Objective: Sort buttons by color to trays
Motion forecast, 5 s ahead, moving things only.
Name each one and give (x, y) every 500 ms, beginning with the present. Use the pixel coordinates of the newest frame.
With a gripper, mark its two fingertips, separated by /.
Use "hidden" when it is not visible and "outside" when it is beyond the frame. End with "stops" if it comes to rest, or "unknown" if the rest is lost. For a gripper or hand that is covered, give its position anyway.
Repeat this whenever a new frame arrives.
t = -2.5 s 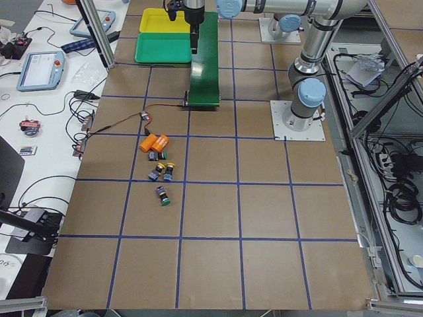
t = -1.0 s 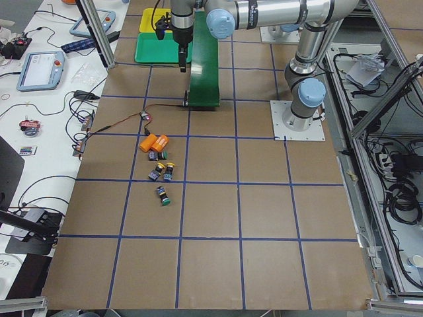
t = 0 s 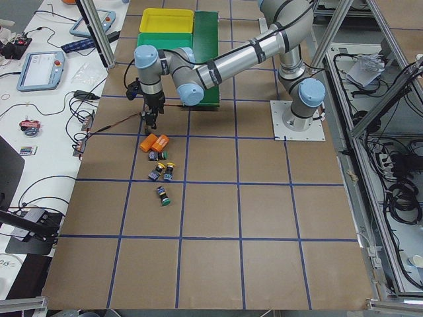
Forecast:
robot's left gripper: (154, 129)/(162, 115) (151, 143)/(162, 130) (152, 145)/(163, 132) (152, 148)/(164, 135) (151, 146)/(161, 132) (152, 148)/(161, 134) stops

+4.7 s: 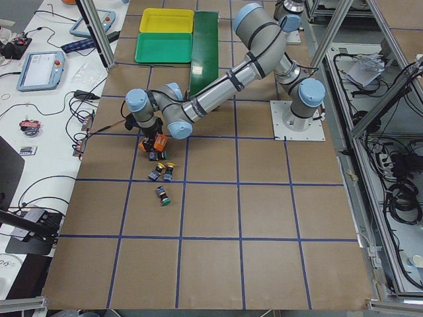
orange cylinder with white print: (160, 143) (166, 134) (171, 126) (182, 112) (198, 93) (205, 87) (205, 89) (206, 87) (206, 85) (206, 82) (206, 78)
robot's left gripper: (154, 149)/(161, 134) (155, 150)/(162, 135) (162, 142)/(168, 128) (181, 114)/(183, 100) (199, 94)/(199, 81) (203, 94)/(202, 81) (203, 95)/(203, 82) (189, 93)/(189, 78) (161, 110)/(168, 95) (132, 138)/(145, 125) (131, 146)/(143, 133)

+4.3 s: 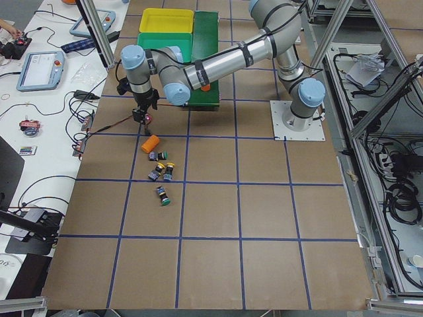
orange cylinder with white print: (206, 83) (206, 79) (206, 76) (206, 73) (206, 70) (206, 67) (206, 65) hidden hidden hidden hidden
plain orange cylinder: (151, 143) (151, 143) (151, 143) (151, 143) (153, 142) (158, 136) (171, 118) (191, 95) (206, 79) (210, 83) hidden
robot's left gripper: (143, 125)/(154, 112) (129, 144)/(141, 131) (135, 146)/(147, 132) (142, 148)/(152, 134) (147, 149)/(156, 134) (153, 143)/(161, 128) (169, 123)/(173, 107) (196, 92)/(195, 77) (205, 87)/(204, 73) (208, 90)/(207, 77) (202, 87)/(201, 73)

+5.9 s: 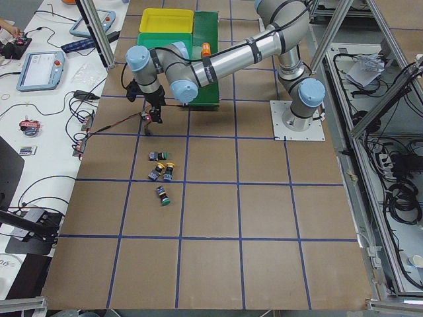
orange cylinder with white print: (206, 50) (206, 48) (206, 46) (206, 44) (206, 41) (206, 39) (206, 36) (206, 34) (207, 32) (207, 29) (207, 27)
plain orange cylinder: hidden (205, 73) (205, 71) (205, 68) (205, 66) (205, 63) (205, 61) (206, 59) hidden hidden hidden
green push button: (158, 156) (158, 156) (158, 156) (158, 156) (158, 155) (159, 154) (160, 153) (166, 143) (180, 121) (195, 98) (205, 84)
robot's left gripper: (160, 123)/(164, 107) (144, 151)/(148, 134) (144, 158)/(148, 141) (145, 161)/(149, 145) (149, 165)/(152, 149) (155, 161)/(157, 147) (157, 158)/(159, 147) (163, 150)/(164, 143) (177, 124)/(178, 117) (194, 98)/(194, 91) (204, 90)/(205, 84)

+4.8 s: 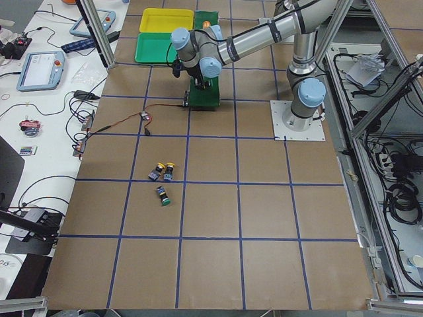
orange cylinder with white print: (207, 28) (207, 26) (207, 24) (207, 22) (207, 20) (207, 18) (207, 16) (207, 14) (207, 12) stops
plain orange cylinder: hidden hidden hidden hidden (206, 41) (206, 39) (206, 37) (206, 35) (206, 33) (206, 30) (206, 28)
green push button: (204, 84) (207, 84) hidden hidden hidden (208, 73) (208, 71) (208, 68) (208, 66) (208, 63) (208, 61)
robot's left gripper: (203, 90)/(203, 84) (205, 91)/(205, 84) (194, 92)/(194, 78) (169, 114)/(175, 99) (152, 147)/(164, 133) (138, 162)/(153, 149) (134, 169)/(149, 156) (134, 170)/(149, 156) (135, 172)/(149, 158) (138, 174)/(151, 160) (143, 175)/(156, 161)
robot's right gripper: outside outside outside outside outside outside outside outside (209, 3)/outside (206, 7)/outside (202, 19)/(202, 10)

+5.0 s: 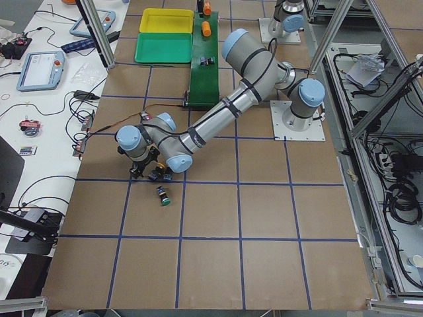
plain orange cylinder: (206, 28) (206, 27) (207, 25) (207, 23) (207, 22) hidden hidden hidden hidden (207, 11) (207, 9)
green push button: (208, 61) (208, 59) (208, 56) (208, 54) (208, 52) (208, 50) (208, 48) hidden hidden hidden hidden
yellow push button: (157, 172) (157, 172) (157, 172) (157, 172) (159, 170) (160, 168) (164, 160) (178, 131) (192, 102) (201, 83) (202, 78)
robot's left gripper: (143, 175)/(156, 161) (146, 176)/(159, 162) (149, 177)/(161, 163) (151, 178)/(163, 163) (154, 179)/(165, 163) (156, 178)/(166, 163) (162, 167)/(168, 153) (181, 134)/(182, 119) (197, 102)/(195, 89) (204, 89)/(202, 78) (203, 86)/(204, 75)
robot's right gripper: (202, 18)/(203, 9) (201, 26)/(201, 16) (202, 28)/(203, 18) (203, 28)/(203, 18) (203, 32)/(204, 22) (206, 45)/(208, 35) (207, 50)/(209, 40) (206, 50)/(209, 41) (206, 45)/(207, 41) (194, 29)/(196, 25) (178, 24)/(180, 20)

